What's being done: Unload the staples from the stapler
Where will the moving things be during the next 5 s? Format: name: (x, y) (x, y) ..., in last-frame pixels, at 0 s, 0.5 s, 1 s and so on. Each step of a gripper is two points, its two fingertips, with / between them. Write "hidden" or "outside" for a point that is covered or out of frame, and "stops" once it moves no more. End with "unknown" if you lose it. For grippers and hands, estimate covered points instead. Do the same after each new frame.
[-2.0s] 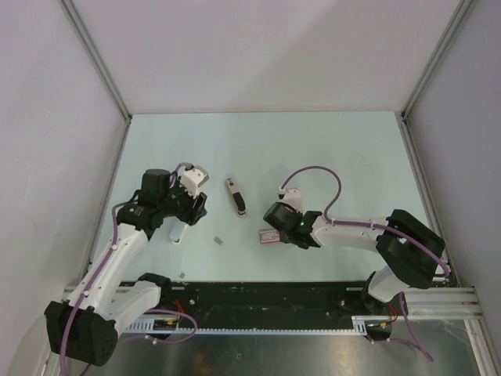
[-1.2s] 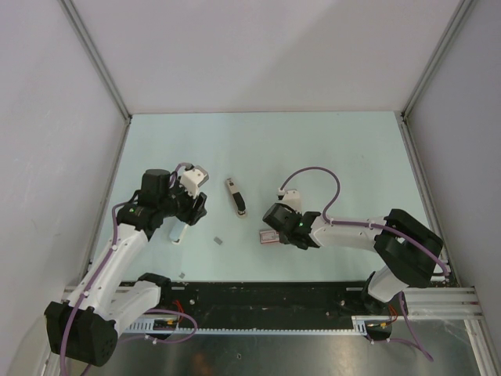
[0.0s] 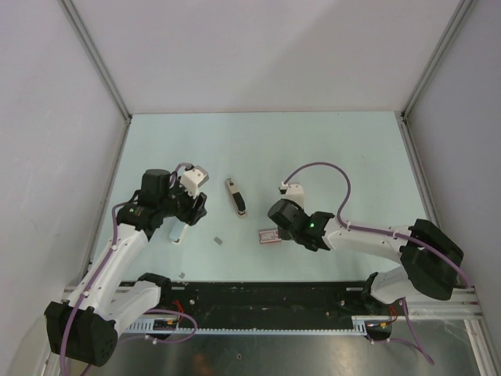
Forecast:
robot's left gripper: (195, 202)/(206, 212) (196, 203)/(206, 212) (196, 203)/(206, 212) (195, 203)/(206, 212) (195, 203)/(206, 212) (206, 226)/(210, 242) (207, 218)/(211, 233) (186, 200)/(197, 211) (181, 201)/(194, 210) stops
robot's right gripper: (281, 227)/(288, 226) (289, 222)/(289, 222) (287, 222)/(287, 222) (284, 227)/(284, 227) (282, 225)/(283, 225) (285, 224)/(297, 223) (275, 224)/(289, 221) (222, 237)/(234, 226) (213, 243)/(223, 232) (213, 244)/(218, 239) (218, 240)/(220, 238)

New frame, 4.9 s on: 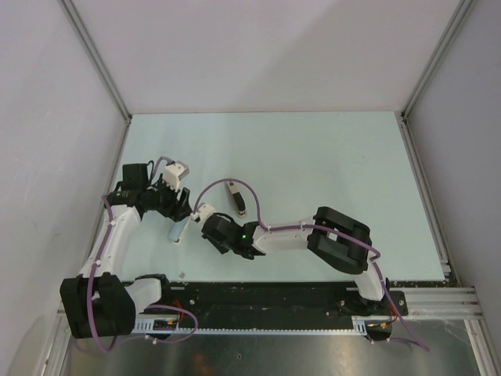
robot's right gripper: (218, 240)/(219, 238) (242, 218)/(244, 217) (282, 225)/(285, 224) (290, 229)/(292, 228) (289, 230)/(292, 230) (290, 231)/(292, 231) (290, 232)/(293, 231) (288, 232)/(296, 231) (288, 233)/(295, 232) (293, 233)/(293, 233) (292, 235)/(292, 235)

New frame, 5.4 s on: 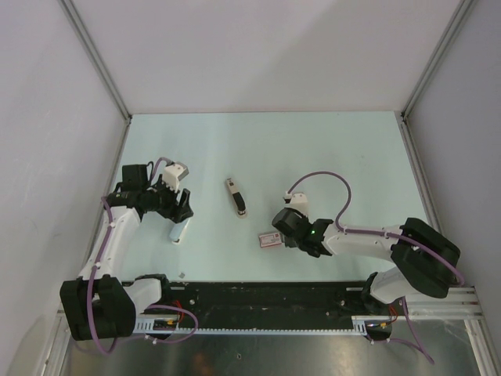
small grey staple strip: hidden hidden (292, 236) (292, 236) (290, 237) (290, 237) (288, 237) (282, 235) hidden hidden hidden
staple box inner tray: (290, 236) (290, 236) (290, 236) (290, 236) (289, 237) (288, 237) (284, 237) (279, 236) (274, 237) hidden hidden
robot's left gripper: (178, 204)/(192, 213) (193, 206)/(206, 218) (228, 218)/(234, 235) (244, 224)/(248, 240) (253, 225)/(256, 242) (256, 225)/(259, 242) stops
robot's right gripper: (290, 236)/(290, 236) (292, 231)/(293, 231) (308, 228)/(310, 228) (304, 231)/(306, 232) (300, 235)/(301, 236) (300, 235)/(301, 236) (294, 235)/(295, 236) (288, 232)/(288, 232) (282, 232)/(282, 233) (277, 232)/(278, 232) (276, 233)/(281, 235)

